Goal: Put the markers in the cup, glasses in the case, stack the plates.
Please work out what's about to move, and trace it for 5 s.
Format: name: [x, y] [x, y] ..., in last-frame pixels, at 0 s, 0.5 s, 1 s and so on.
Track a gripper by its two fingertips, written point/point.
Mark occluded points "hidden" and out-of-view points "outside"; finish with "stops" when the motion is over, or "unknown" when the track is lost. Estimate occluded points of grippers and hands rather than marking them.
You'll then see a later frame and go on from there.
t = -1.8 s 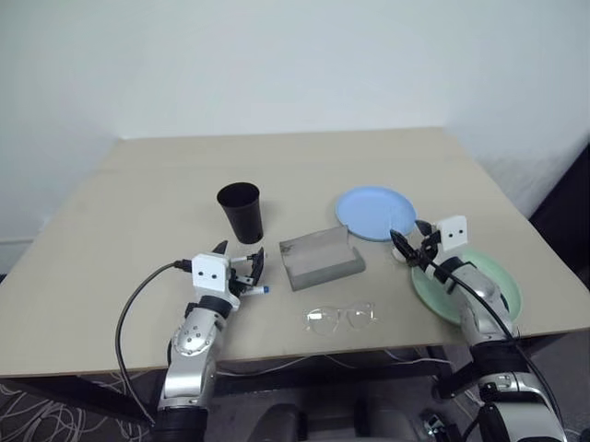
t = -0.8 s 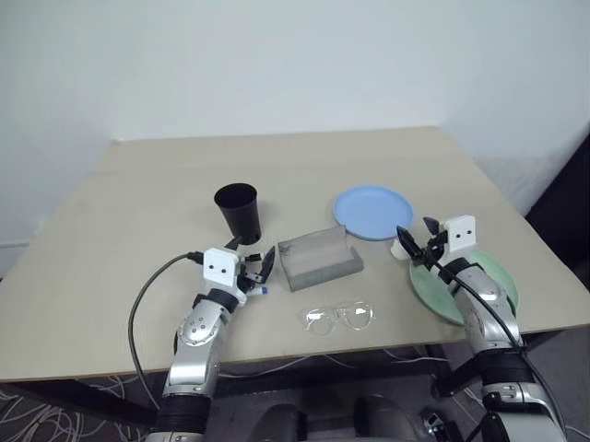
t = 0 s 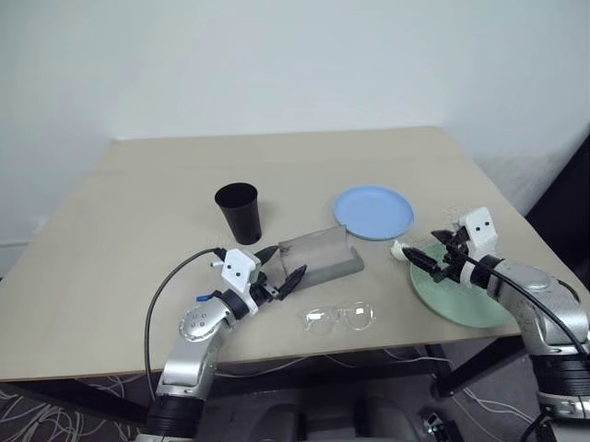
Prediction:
green plate: [464, 285] [465, 286] [466, 286] [472, 276] [478, 263] [445, 211] [393, 192] [373, 206] stops
left gripper: [278, 247]/[306, 265] [310, 264]/[332, 291] [324, 271]/[345, 301] [325, 270]/[345, 300] [324, 269]/[345, 299] [322, 264]/[343, 294] [317, 259]/[339, 288] stops
right gripper: [403, 249]/[431, 232] [400, 274]/[420, 249] [400, 288]/[412, 260] [415, 288]/[419, 266] [430, 283]/[430, 268] [411, 239]/[411, 228] [371, 215]/[373, 203] [358, 215]/[366, 195] [375, 222]/[389, 199] [383, 239]/[397, 217] [390, 257]/[405, 234]

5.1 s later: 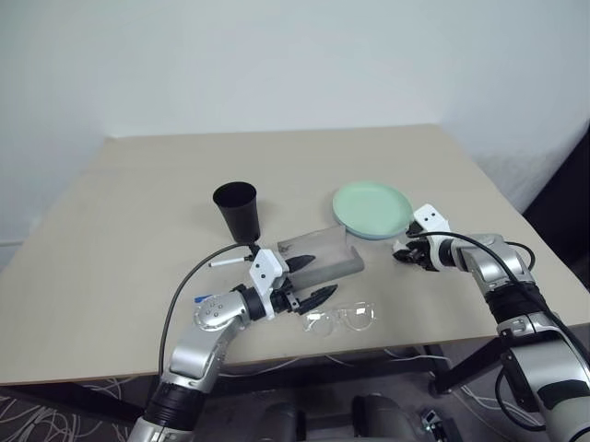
crumpled white paper: [403, 249] [389, 238] [375, 228] [364, 221] [362, 220] stops
clear glasses: [340, 319] [340, 319] [340, 319] [340, 319] [338, 318] [336, 317] [336, 317] [337, 319] [338, 315] [343, 299] [336, 275]
left gripper: [316, 258]/[338, 285] [314, 258]/[336, 286] [312, 259]/[334, 287] [308, 258]/[328, 287] [322, 277]/[328, 310] [337, 294]/[332, 329] [341, 299]/[336, 327] [342, 310]/[340, 317] [342, 306]/[341, 312] [345, 290]/[344, 296] [336, 266]/[336, 271]
right gripper: [393, 255]/[406, 238] [384, 241]/[400, 221] [376, 227]/[395, 205] [377, 235]/[395, 208] [378, 253]/[395, 225] [379, 269]/[395, 241] [379, 274]/[397, 246] [382, 273]/[401, 246] [383, 270]/[403, 243] [385, 261]/[405, 235] [386, 257]/[407, 232]

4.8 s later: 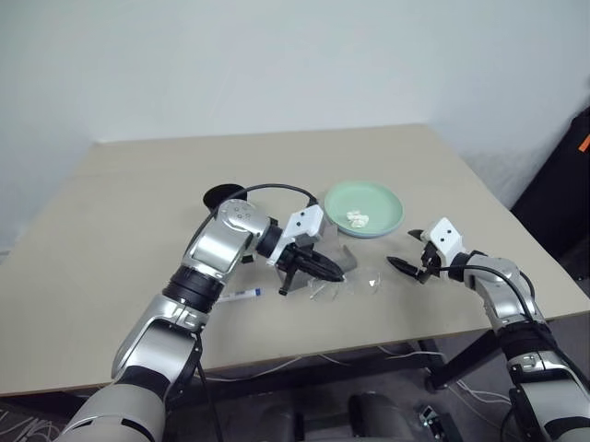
clear glasses: [344, 284] [325, 261] [317, 251] [314, 262] [313, 265] [313, 265] hidden hidden hidden hidden hidden
gray glasses case: [313, 258] [313, 258] [313, 258] [312, 259] [312, 260] [313, 260] [314, 264] [316, 270] stops
blue-capped marker: [224, 297] [224, 297] [224, 297] [224, 297] [223, 298] [222, 298] [222, 298] [222, 298] [220, 300] [219, 307] [224, 320]
left gripper: [344, 274]/[343, 280] [325, 253]/[326, 258] [317, 244]/[318, 249] [316, 248]/[316, 265] [316, 209]/[318, 225] [302, 222]/[304, 229] [289, 238]/[290, 243] [278, 248]/[280, 253] [251, 262]/[254, 283] [229, 272]/[231, 312] [225, 288]/[221, 327]
right gripper: [386, 258]/[407, 232] [386, 257]/[407, 231] [385, 256]/[407, 231] [385, 256]/[406, 231] [383, 255]/[404, 230] [379, 247]/[400, 222] [374, 244]/[394, 218] [370, 246]/[388, 220] [362, 249]/[380, 222] [358, 250]/[374, 223] [355, 250]/[372, 224]

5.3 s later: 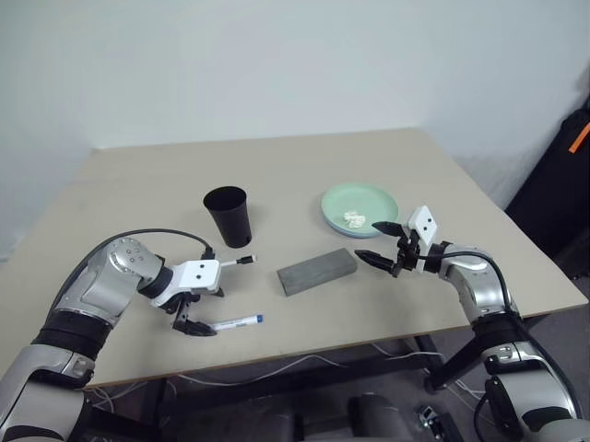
blue-capped marker: [226, 325] [224, 319] [226, 313] [239, 283] [252, 253] [260, 209] [229, 169] [212, 151] [218, 175] [224, 200] [228, 215]
left gripper: [223, 295]/[217, 333] [224, 298]/[220, 325] [226, 297]/[221, 324] [239, 272]/[237, 292] [252, 247]/[254, 259] [261, 210]/[264, 215] [227, 169]/[234, 172] [209, 144]/[218, 147] [210, 137]/[227, 143] [212, 130]/[235, 140] [216, 116]/[242, 131]
right gripper: [354, 250]/[372, 225] [354, 250]/[372, 225] [354, 250]/[372, 225] [353, 251]/[371, 225] [353, 251]/[370, 225] [352, 251]/[370, 225] [348, 254]/[364, 226] [344, 256]/[360, 227] stops

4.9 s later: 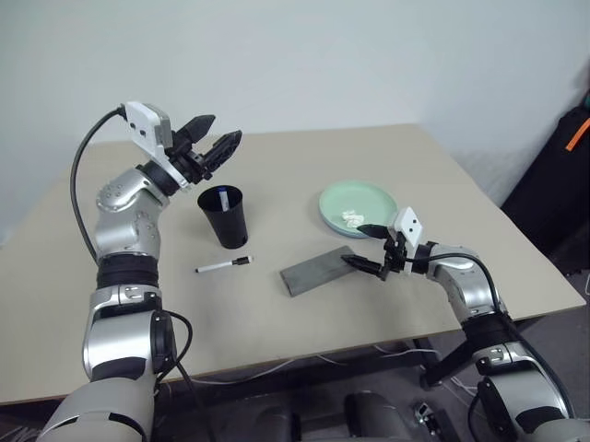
left gripper: [215, 116]/[242, 131] [219, 117]/[245, 133] [222, 118]/[247, 134] [242, 198]/[251, 223] [247, 214]/[253, 241] [240, 250]/[244, 277] [226, 259]/[229, 285] [217, 260]/[221, 284] [221, 256]/[225, 278] [225, 261]/[228, 276] [230, 265]/[232, 273]

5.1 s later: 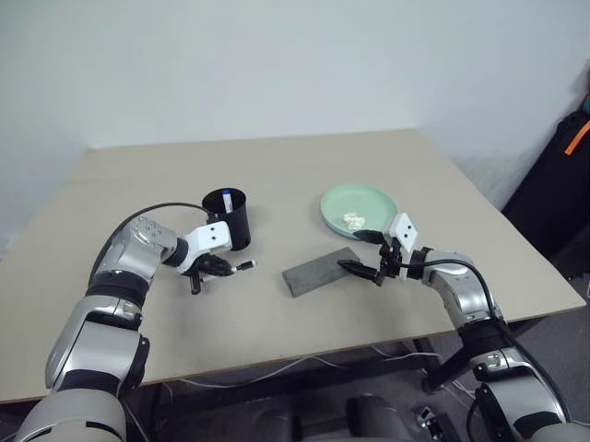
black-capped marker: [229, 271] [244, 276] [254, 275] [276, 200] [254, 158] [243, 148] [230, 156] [216, 163] [215, 162] [223, 170] [235, 222]
left gripper: [230, 266]/[232, 273] [247, 272]/[249, 278] [256, 271]/[257, 277] [277, 195]/[279, 201] [253, 156]/[259, 160] [242, 146]/[249, 149] [226, 153]/[234, 156] [211, 161]/[219, 162] [210, 160]/[219, 161] [215, 162]/[226, 162] [206, 167]/[233, 171]

